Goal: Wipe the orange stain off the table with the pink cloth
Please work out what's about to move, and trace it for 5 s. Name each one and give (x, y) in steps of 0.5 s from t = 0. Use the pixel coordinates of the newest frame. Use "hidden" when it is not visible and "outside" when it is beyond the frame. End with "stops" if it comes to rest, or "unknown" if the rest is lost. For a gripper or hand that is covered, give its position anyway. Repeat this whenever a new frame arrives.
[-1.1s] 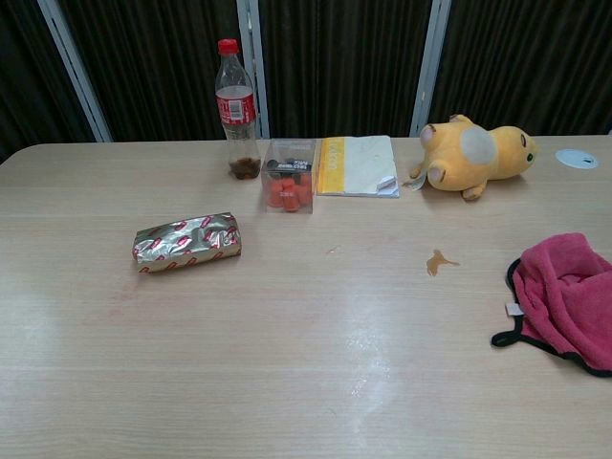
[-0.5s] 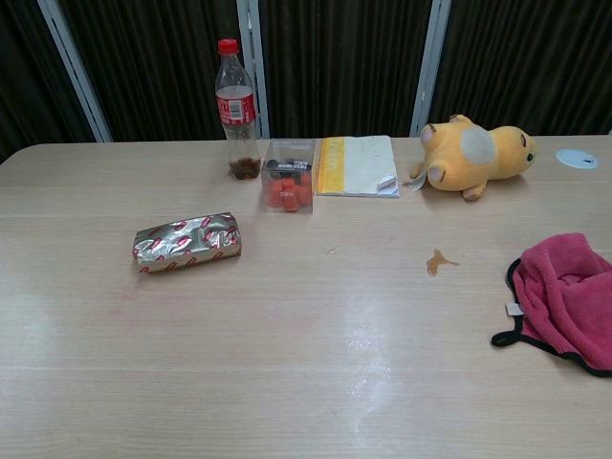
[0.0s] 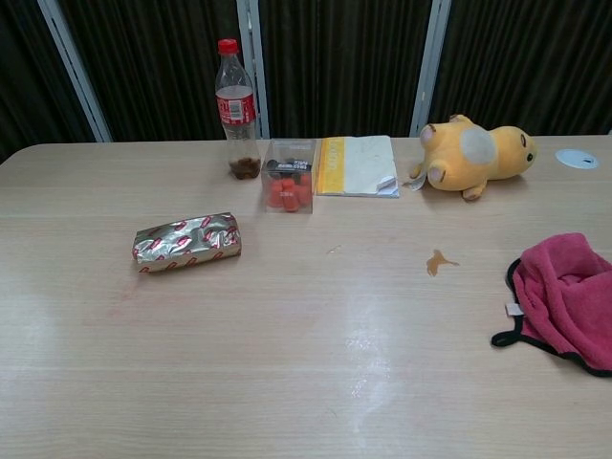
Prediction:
pink cloth with black trim: (577, 302) (577, 302) (577, 302) (577, 302) (570, 302) (544, 291) (494, 279) (437, 284) (412, 284) (470, 266) (529, 254)
robot's right hand: outside outside outside (602, 259) (589, 277) (569, 263) (514, 236) (426, 258) (418, 255) (511, 228) outside

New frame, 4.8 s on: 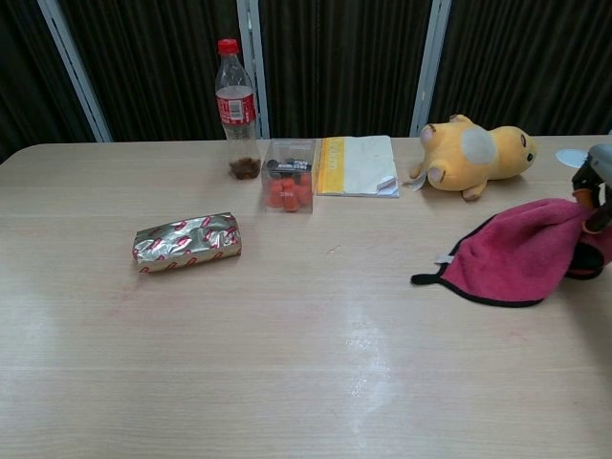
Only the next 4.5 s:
pink cloth with black trim: (525, 251) (535, 258) (482, 264) (441, 249) (518, 206) (589, 224) (607, 285) (609, 306) stops
robot's right hand: (584, 211) (598, 218) (476, 235) (439, 211) (575, 137) outside outside outside outside outside

